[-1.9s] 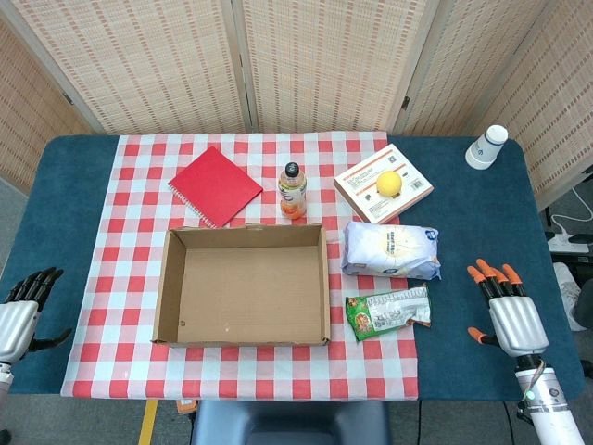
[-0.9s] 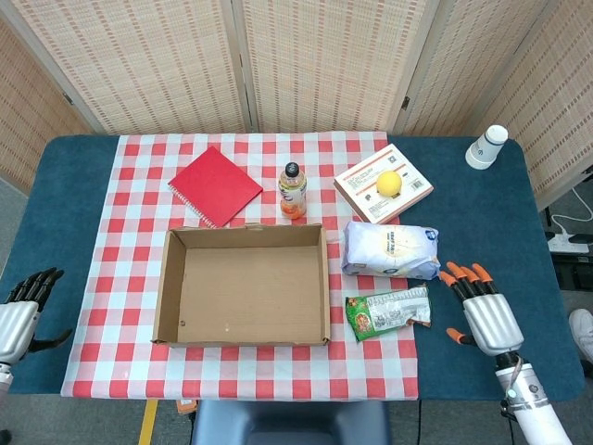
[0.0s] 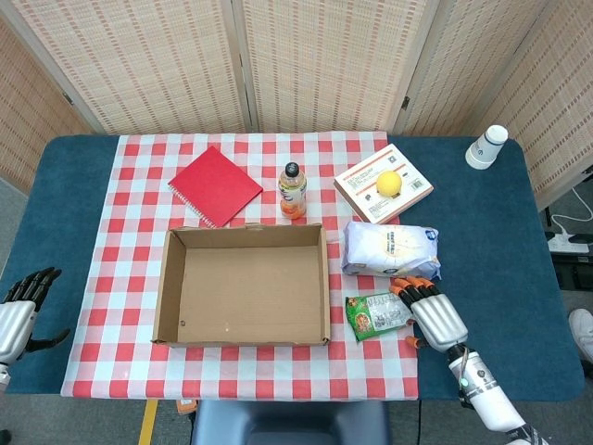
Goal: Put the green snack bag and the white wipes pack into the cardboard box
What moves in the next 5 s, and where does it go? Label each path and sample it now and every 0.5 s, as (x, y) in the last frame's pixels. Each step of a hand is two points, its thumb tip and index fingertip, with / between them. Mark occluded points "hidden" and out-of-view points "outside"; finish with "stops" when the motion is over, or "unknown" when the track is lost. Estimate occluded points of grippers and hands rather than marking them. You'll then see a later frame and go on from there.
green snack bag: (387, 311) (387, 311) (388, 312) (389, 314) (391, 315) (392, 314) (379, 290) (313, 284) (256, 279) (237, 279) (241, 290)
left robot hand: (69, 328)/(61, 270) (70, 329)/(63, 270) (70, 329)/(62, 270) (70, 328)/(61, 269) (69, 327)/(60, 269) (69, 327)/(59, 269) (69, 327)/(59, 269) (65, 327)/(55, 268) (62, 324)/(50, 266) stops
right robot hand: (407, 338)/(390, 287) (401, 337)/(386, 291) (399, 335)/(386, 296) (397, 334)/(388, 301) (400, 333)/(392, 305) (404, 332)/(394, 306) (397, 309)/(385, 281) (330, 295)/(316, 271) (274, 286)/(257, 264) (254, 282)/(233, 255) (269, 275)/(232, 223)

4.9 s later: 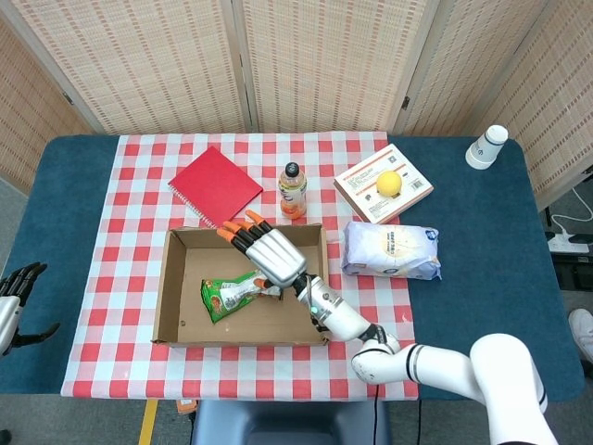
white wipes pack: (391, 250) (391, 250) (391, 250) (391, 250) (391, 250) (391, 250) (391, 250) (390, 251) (391, 247) (389, 224) (314, 227)
right robot hand: (256, 282)/(219, 231) (321, 248)/(284, 191) (399, 245)/(379, 180) (409, 266)/(391, 205) (412, 272)/(394, 213) (406, 273)/(388, 215) (400, 271)/(384, 216) (398, 270)/(384, 222) (400, 266)/(388, 222) (403, 248)/(390, 198) (334, 253)/(314, 200)

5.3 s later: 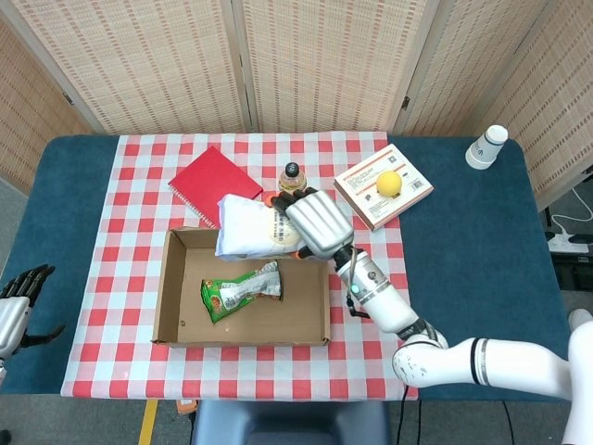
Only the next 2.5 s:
white wipes pack: (270, 229) (252, 261) (262, 280) (270, 284) stops
right robot hand: (293, 255)/(268, 201) (275, 282)/(246, 233) (281, 297)/(249, 248) (308, 278)/(276, 216) (382, 275)/(362, 210) (479, 314)/(474, 249)

